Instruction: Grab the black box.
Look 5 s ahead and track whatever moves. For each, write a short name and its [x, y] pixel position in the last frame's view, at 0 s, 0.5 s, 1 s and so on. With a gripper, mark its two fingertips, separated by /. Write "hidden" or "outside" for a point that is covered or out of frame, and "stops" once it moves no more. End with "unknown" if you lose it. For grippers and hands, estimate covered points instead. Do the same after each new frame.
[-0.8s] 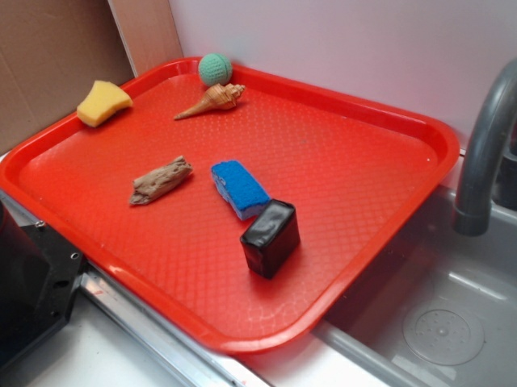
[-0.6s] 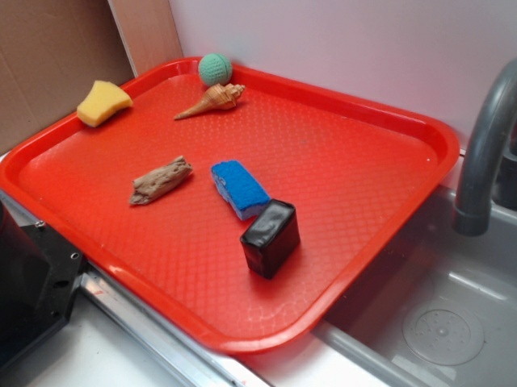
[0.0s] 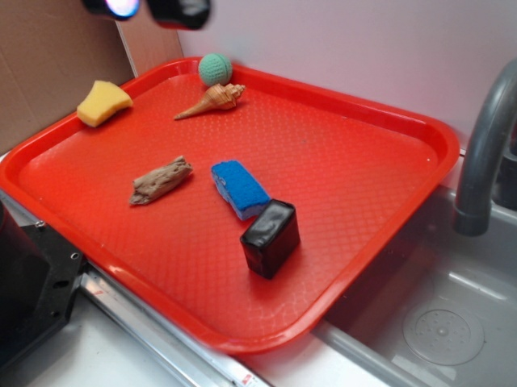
black box: [271, 238] [271, 238] [271, 238] [273, 239] [276, 240] [276, 240] [276, 240] [277, 240] [279, 238] [248, 158] [90, 2]
robot's right gripper: [144, 15]/[201, 18] [209, 83]/[288, 94] [217, 156]/[278, 183] [277, 206]/[341, 224] [271, 217]/[332, 240] [264, 196]/[322, 223] [271, 227]/[331, 251] [272, 232]/[317, 249] [281, 234]/[317, 247] [267, 151]/[295, 165] outside

